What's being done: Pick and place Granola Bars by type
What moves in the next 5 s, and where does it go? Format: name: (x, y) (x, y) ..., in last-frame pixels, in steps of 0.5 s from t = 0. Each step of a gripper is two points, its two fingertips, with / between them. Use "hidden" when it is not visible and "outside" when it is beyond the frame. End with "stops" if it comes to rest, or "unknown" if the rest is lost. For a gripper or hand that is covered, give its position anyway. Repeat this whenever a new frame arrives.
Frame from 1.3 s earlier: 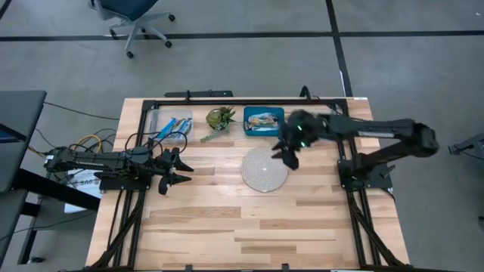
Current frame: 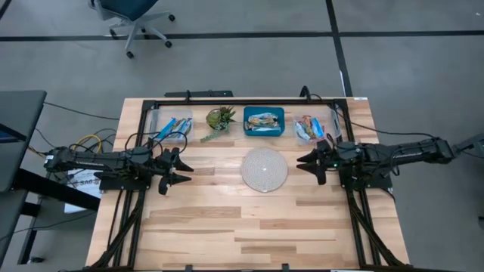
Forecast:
robot's left gripper: (194, 172)/(192, 179) (194, 172)/(192, 179) (194, 172)/(192, 179) (194, 172)/(192, 179) (194, 172)/(192, 179) (193, 171)/(191, 179) (190, 162)/(187, 169) stops

